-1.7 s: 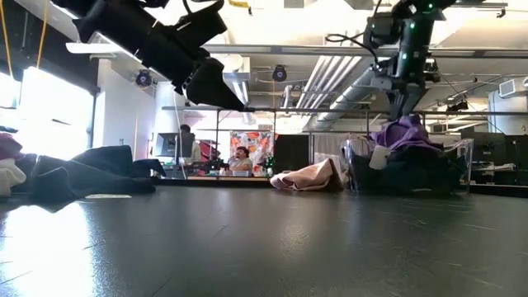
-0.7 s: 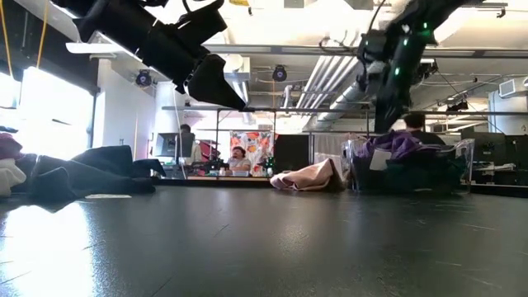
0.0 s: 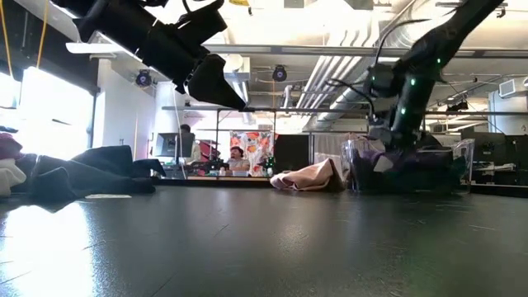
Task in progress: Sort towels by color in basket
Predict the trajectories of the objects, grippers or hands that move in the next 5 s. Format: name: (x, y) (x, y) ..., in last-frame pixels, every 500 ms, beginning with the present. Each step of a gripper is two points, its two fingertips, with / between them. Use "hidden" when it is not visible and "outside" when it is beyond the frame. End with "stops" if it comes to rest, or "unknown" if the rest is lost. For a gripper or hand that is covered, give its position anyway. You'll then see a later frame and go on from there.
left gripper: (245, 106)/(242, 110) (245, 105)/(242, 109) (246, 105)/(242, 109) (246, 105)/(243, 109) (246, 105)/(243, 109) (246, 105)/(243, 109) (246, 105)/(243, 109) (251, 111)/(247, 115) (275, 139)/(268, 141) (299, 167)/(289, 167) (277, 163)/(272, 164)
right gripper: (391, 172)/(398, 172) (378, 168)/(384, 169) (365, 164)/(371, 166) (368, 166)/(374, 168) (375, 169)/(381, 171) (377, 165)/(383, 167) (356, 138)/(363, 140) (324, 132)/(328, 136) (338, 145)/(343, 149) (351, 158)/(358, 163) (350, 160)/(356, 164)

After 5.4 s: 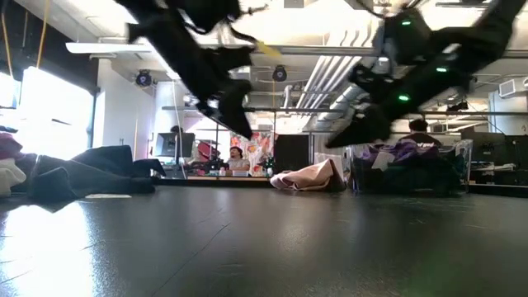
pink towel: (309, 177) (310, 177) (294, 161) (266, 134) (248, 149) (248, 162) (247, 167) (244, 172) (238, 174) (225, 161) (145, 108)
left gripper: (252, 135)/(249, 139) (233, 138)/(229, 142) (232, 114)/(228, 119) (244, 72)/(242, 78) (263, 56)/(260, 61) (269, 87)/(267, 92) (269, 116)/(266, 120) (251, 156)/(241, 159) (226, 184)/(209, 186) (186, 144)/(175, 147) outside
right gripper: (324, 145)/(329, 148) (305, 176)/(310, 175) (289, 143)/(294, 144) (275, 67)/(279, 73) (271, 90)/(276, 94) (275, 107)/(281, 118) (270, 111)/(274, 118) (277, 120)/(278, 129) (286, 126)/(285, 139) (285, 116)/(284, 130) (284, 123)/(285, 137)

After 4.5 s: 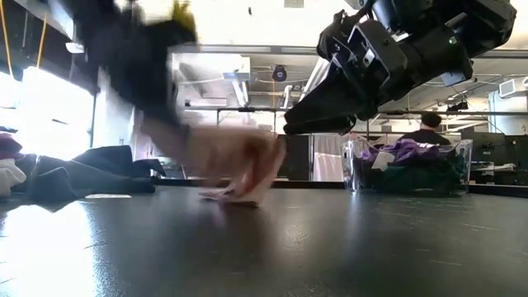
pink towel: (225, 161) (145, 108) (65, 56) (36, 71) (20, 104) (21, 103) (21, 103) (9, 105) stops
right gripper: (285, 116)/(284, 130) (284, 123)/(285, 137) (282, 130)/(285, 144) (282, 132)/(285, 145) (282, 132)/(285, 145) (282, 132)/(285, 145) (283, 134)/(286, 146) (285, 139)/(289, 150) stops

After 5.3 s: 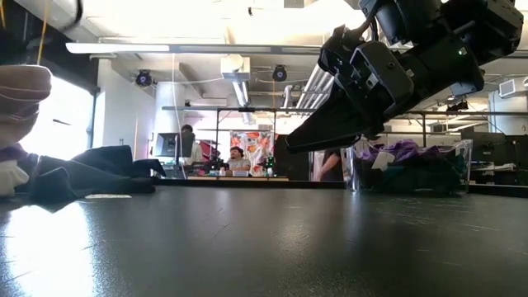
pink towel: (11, 104) (7, 107) (4, 110) (3, 112) stops
black towel with white tag: (78, 180) (78, 180) (78, 180) (78, 180) (78, 180) (78, 180) (78, 180) (78, 180) (113, 164) (157, 145) (302, 136)
left gripper: outside outside outside outside outside outside outside (89, 167)/(83, 167) (133, 129)/(128, 130) (189, 82)/(183, 83) (276, 13)/(268, 18)
right gripper: (285, 139)/(289, 151) (286, 140)/(289, 152) (286, 141)/(290, 153) (287, 144)/(291, 155) (289, 147)/(292, 158) (287, 135)/(290, 148) (281, 102)/(282, 119) (274, 69)/(275, 90) (275, 65)/(276, 82) (277, 68)/(279, 80) (369, 7)/(372, 12)

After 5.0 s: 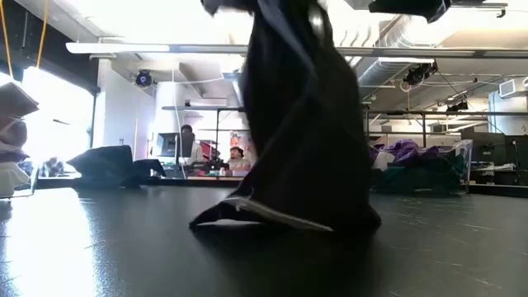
purple towel: (400, 153) (400, 153) (400, 153) (400, 153) hidden (400, 154) (398, 156) (395, 157) (392, 157) stops
black towel with white tag: (302, 136) (285, 183) (282, 196) (322, 165) (389, 112) (401, 106) (404, 150) (402, 152) (400, 153) (397, 153) (396, 155)
left gripper: (276, 13)/(268, 18) (247, 63)/(200, 73) (217, 61)/(212, 65) (213, 75)/(207, 83) (219, 68)/(213, 76) (220, 73)/(214, 79) (219, 83)/(214, 90) (220, 81)/(216, 88) (222, 78)/(217, 85) (224, 75)/(218, 83) (225, 74)/(219, 81)
right gripper: (369, 7)/(372, 12) (327, 73)/(332, 80) (257, 163)/(285, 172) (321, 129)/(331, 136) (394, 56)/(403, 59) (393, 78)/(401, 81) (392, 137)/(398, 138) (392, 148)/(399, 149) (391, 160)/(399, 160) (394, 159)/(403, 160) (383, 131)/(392, 131)

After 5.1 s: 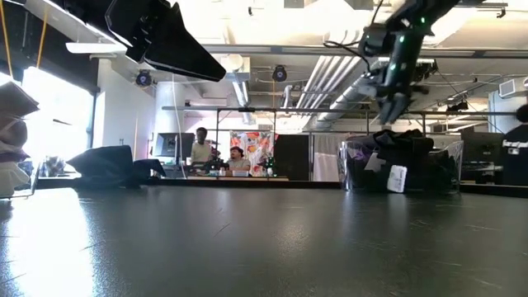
purple towel: (390, 157) (394, 159) (395, 158) (395, 158) (395, 158) (395, 158) (396, 160) (396, 158) (399, 162) stops
black towel with white tag: (396, 155) (399, 160) (399, 158) (399, 157) (398, 146) (396, 137) (395, 144) (394, 135) (399, 151) (402, 156) (405, 150)
right gripper: (380, 125)/(389, 125) (373, 167)/(381, 169) (396, 157)/(405, 158) (417, 151)/(428, 151) (406, 138)/(416, 138) (395, 129)/(401, 129) (397, 150)/(404, 150) (385, 127)/(393, 127) (389, 162)/(397, 163) (395, 165)/(403, 166) (386, 150)/(394, 150)

